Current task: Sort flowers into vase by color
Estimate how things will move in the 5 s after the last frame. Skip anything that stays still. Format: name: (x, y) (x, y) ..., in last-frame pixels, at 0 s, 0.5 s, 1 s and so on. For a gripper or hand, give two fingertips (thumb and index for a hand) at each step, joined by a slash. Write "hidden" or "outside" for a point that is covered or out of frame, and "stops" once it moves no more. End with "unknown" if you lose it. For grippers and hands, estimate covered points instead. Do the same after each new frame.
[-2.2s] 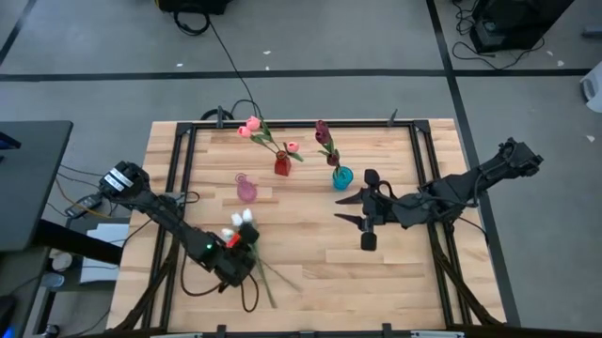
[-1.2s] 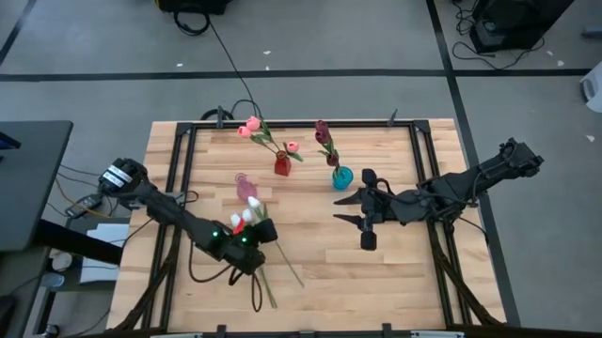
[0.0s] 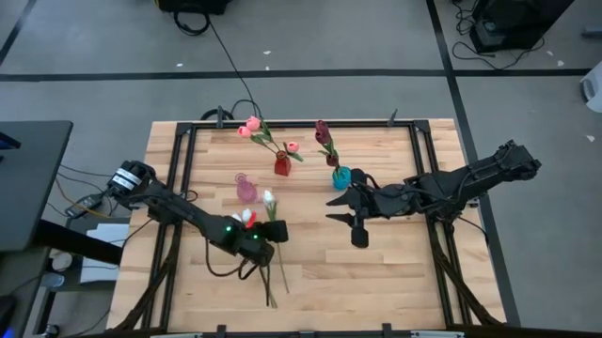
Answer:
white tulip: (277, 239) (286, 252) (286, 252) (286, 252) (286, 252) (286, 251) (285, 250) (274, 244) (268, 241) (262, 238) (262, 238)
white tulip: (258, 255) (258, 255) (258, 255) (258, 255) (258, 255) (258, 255) (256, 256) (247, 257) (243, 257) stops
white tulip: (254, 257) (254, 257) (254, 257) (254, 257) (254, 257) (254, 257) (252, 258) (244, 259) (239, 260) stops
robot's left gripper: (278, 227)/(276, 227) (277, 231)/(274, 238) (281, 238)/(285, 244) (281, 230)/(287, 234) (278, 238)/(285, 243) (281, 240)/(288, 245) (283, 231)/(289, 234) (280, 231)/(280, 231) (269, 223)/(270, 225) (268, 213)/(274, 221) (267, 213)/(274, 221)
robot's right gripper: (327, 217)/(327, 205) (327, 218)/(328, 207) (327, 206)/(329, 195) (329, 201)/(331, 191) (328, 202)/(331, 191) (327, 202)/(330, 191) (327, 202)/(329, 191) (329, 210)/(330, 199) stops

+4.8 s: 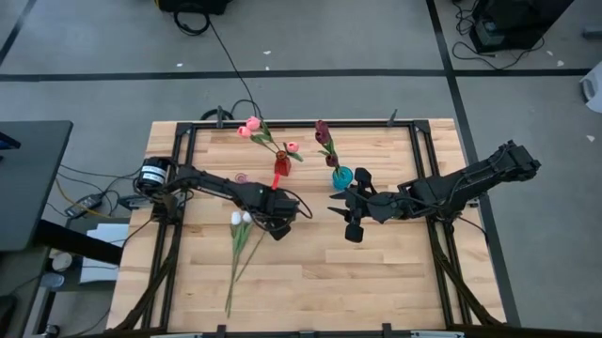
white tulip: (262, 238) (262, 238) (252, 225) (255, 209) (250, 175) (244, 157) (239, 161) (241, 167) (247, 172) (254, 177) (257, 177)
white tulip: (238, 257) (238, 257) (222, 246) (217, 241) stops
white tulip: (234, 260) (234, 260) (217, 248) (204, 243) (200, 241) stops
pink glass vase: (245, 189) (245, 189) (245, 189) (245, 189) (245, 189) (245, 189) (245, 189) (247, 190) (258, 194) stops
robot's left gripper: (266, 211)/(273, 219) (271, 213)/(277, 220) (277, 215)/(278, 215) (278, 200)/(278, 200) (258, 161)/(258, 162) (247, 149)/(247, 150) (241, 154)/(241, 155) (244, 161)/(245, 162) (250, 165)/(250, 166) (257, 170)/(258, 173) (245, 189)/(248, 200)

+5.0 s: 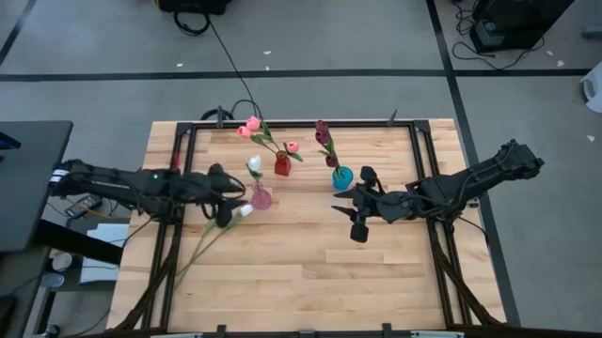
white tulip: (214, 239) (215, 239) (215, 239) (217, 241) (236, 221) (240, 187) (241, 176) (249, 176) (252, 177) (255, 178) (254, 173)
robot's left gripper: (245, 189)/(248, 200) (227, 213)/(234, 220) (232, 216)/(239, 224) (236, 221)/(239, 224) (255, 221)/(255, 222) (239, 176)/(239, 177) (233, 165)/(233, 165) (248, 168)/(248, 169) (249, 166)/(249, 167) (253, 177)/(256, 187) (219, 204)/(225, 211)

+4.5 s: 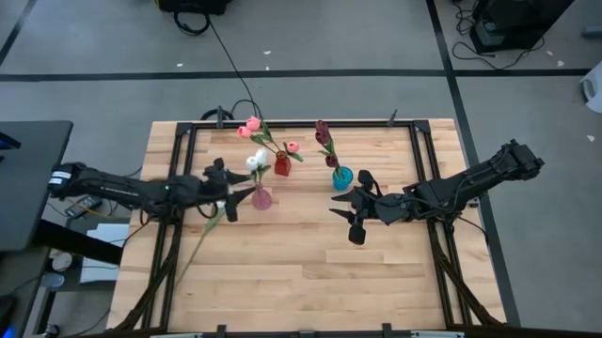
white tulip: (255, 178) (254, 173) (254, 167) stops
white tulip: (200, 240) (200, 240) (200, 240) (211, 237) (224, 233) (233, 191) (231, 173) (236, 170) (236, 169) (244, 177) (250, 180)
robot's left gripper: (253, 177)/(256, 187) (219, 204)/(225, 211) (211, 208)/(219, 215) (218, 211)/(221, 215) (243, 220)/(243, 220) (245, 185)/(246, 186) (224, 161)/(224, 162) (231, 158)/(231, 159) (230, 157)/(230, 157) (241, 167)/(241, 167) (253, 171)/(254, 174)

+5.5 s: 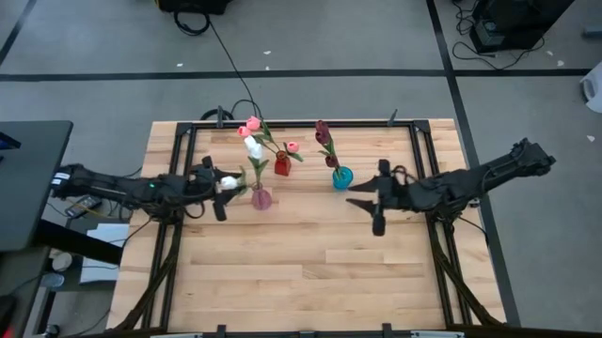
robot's left gripper: (243, 174)/(246, 185) (233, 175)/(236, 186) (234, 176)/(237, 191) (225, 178)/(226, 195) (225, 184)/(224, 199) (231, 192)/(229, 206) (230, 191)/(227, 207) (228, 193)/(223, 208) (229, 189)/(225, 203) stops
robot's right gripper: (345, 201)/(346, 190) (368, 188)/(369, 178) (371, 186)/(372, 176) (388, 179)/(389, 169) (394, 180)/(394, 170) (397, 182)/(397, 172) (398, 181)/(398, 171) (384, 185)/(385, 176) stops

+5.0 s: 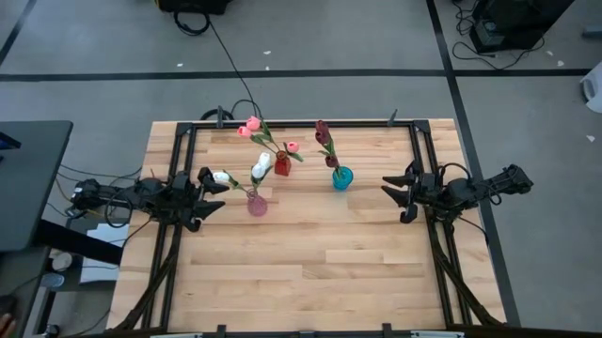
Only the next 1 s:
human hand: (1, 316)/(9, 315) (7, 302)/(16, 311) (5, 304)/(16, 312)

